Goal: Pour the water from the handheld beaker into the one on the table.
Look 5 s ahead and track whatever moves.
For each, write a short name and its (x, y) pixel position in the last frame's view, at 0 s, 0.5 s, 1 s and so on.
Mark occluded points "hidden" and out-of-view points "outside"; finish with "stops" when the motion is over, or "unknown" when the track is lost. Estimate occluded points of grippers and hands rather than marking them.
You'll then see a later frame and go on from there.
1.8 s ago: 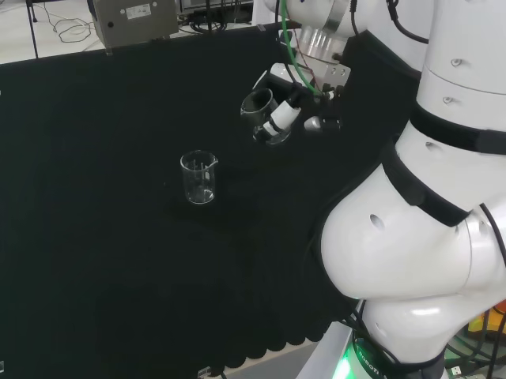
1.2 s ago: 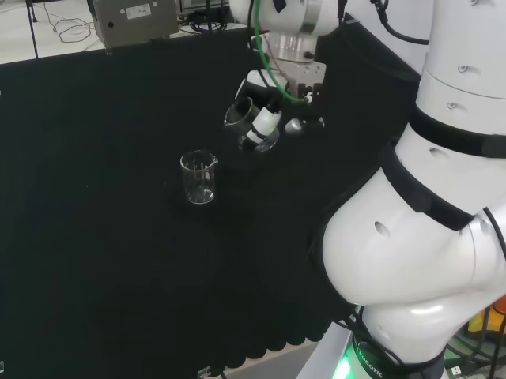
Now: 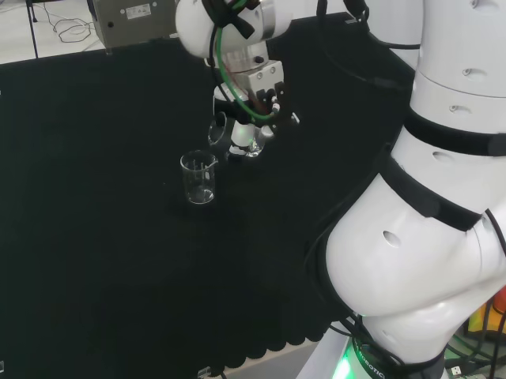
clear glass beaker: (236, 136) (229, 139) (230, 141) (230, 141) stops

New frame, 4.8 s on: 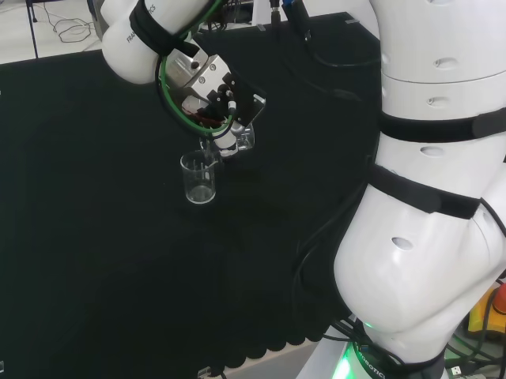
clear glass beaker: (227, 142) (225, 142) (222, 142) (219, 142) (218, 142) (215, 142) (212, 143) (213, 139) (215, 136) (218, 129) (222, 122)
robot's hand: (223, 150) (220, 150) (218, 150) (215, 150) (215, 150) (198, 151) (209, 152) (208, 152) (213, 147) (213, 139) (214, 133)

